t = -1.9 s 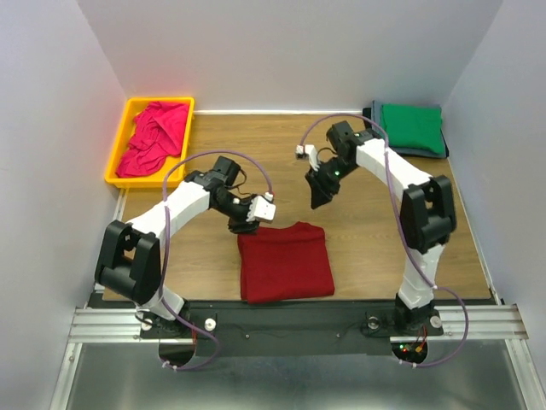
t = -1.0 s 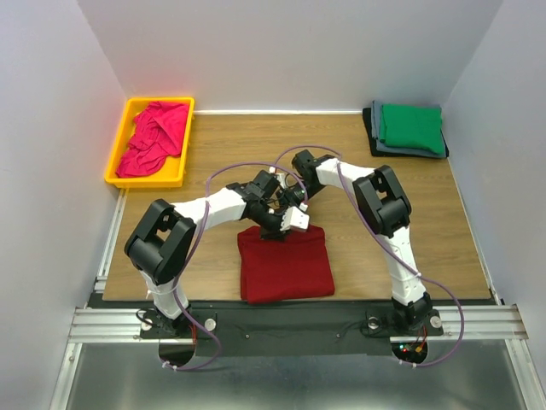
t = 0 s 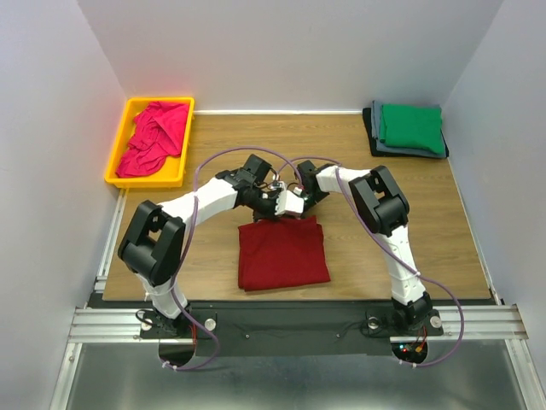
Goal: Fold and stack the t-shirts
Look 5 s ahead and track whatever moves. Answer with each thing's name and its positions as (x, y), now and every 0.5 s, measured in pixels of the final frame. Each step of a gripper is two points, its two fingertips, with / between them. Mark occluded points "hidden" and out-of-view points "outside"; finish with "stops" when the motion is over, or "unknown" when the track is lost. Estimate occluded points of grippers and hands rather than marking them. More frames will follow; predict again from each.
dark red folded t-shirt: (282, 253) (282, 253) (282, 253) (282, 253) (282, 252) (283, 248) (284, 234) (285, 214) (284, 213) (281, 208) (281, 208)
robot's left gripper: (279, 219)/(279, 219) (280, 217)/(279, 220) (251, 196)/(253, 205) (245, 218)/(248, 227) (246, 228)/(247, 230) (251, 215)/(251, 215) (254, 205)/(254, 205) (243, 170)/(250, 178) (266, 171)/(278, 178) (261, 176)/(273, 176) (270, 190)/(279, 192)
robot's right gripper: (280, 240)/(280, 240) (301, 200)/(305, 198) (315, 205)/(322, 203) (309, 218)/(315, 216) (312, 224)/(312, 224) (317, 217)/(317, 217) (323, 214)/(323, 214) (317, 183)/(331, 177) (295, 177)/(306, 179) (296, 183)/(305, 187) (289, 198)/(297, 201)

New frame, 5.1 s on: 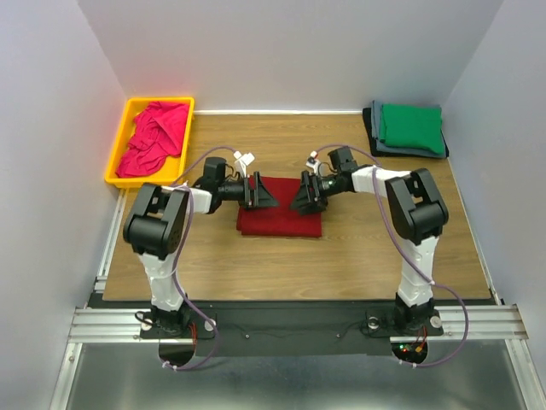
dark red folded t-shirt: (281, 208) (284, 193) (289, 193) (294, 193) (299, 193) (299, 193) (299, 193) (304, 191) (308, 192) (308, 192) (323, 184)
robot's left gripper: (268, 203)/(278, 203) (257, 190)/(267, 188) (269, 219)/(276, 216) (248, 214)/(258, 213) (269, 163)/(279, 191) (329, 228)/(327, 236) (330, 221)/(329, 226) (339, 203)/(339, 203) (348, 200)/(348, 200) (347, 200)/(347, 200) (326, 192)/(329, 202)
robot's right gripper: (289, 208)/(298, 213) (300, 191)/(308, 196) (290, 217)/(296, 221) (310, 218)/(315, 223) (334, 192)/(356, 189) (361, 196)/(378, 208) (353, 207)/(368, 222) (348, 194)/(357, 212) (338, 179)/(343, 192) (336, 173)/(340, 181) (341, 162)/(341, 162)

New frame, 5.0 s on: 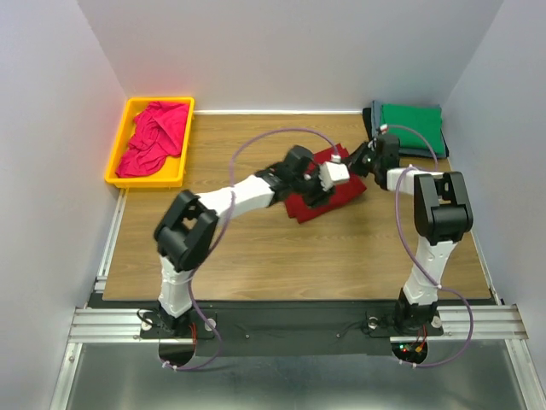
dark red folded t-shirt: (323, 184) (346, 149) (369, 120) (378, 101) (378, 102) (400, 95) (408, 109) (411, 118) (411, 120) stops
robot's left gripper: (326, 192)/(329, 202) (282, 184)/(291, 196) (273, 193)/(283, 205) (273, 193)/(283, 205) (273, 193)/(283, 205) (273, 194)/(283, 205) (275, 196)/(284, 207) (275, 197)/(284, 209) (272, 200)/(282, 212) (256, 189)/(267, 198) (235, 175)/(252, 188)
robot's right gripper: (341, 162)/(341, 162) (360, 122)/(360, 122) (377, 93)/(377, 93) (384, 73)/(384, 73) (388, 73)/(389, 73) (414, 66)/(415, 66) (428, 81)/(428, 81) (437, 99)/(438, 99) (436, 105)/(451, 101) (440, 89)/(468, 86) (413, 102)/(440, 99)

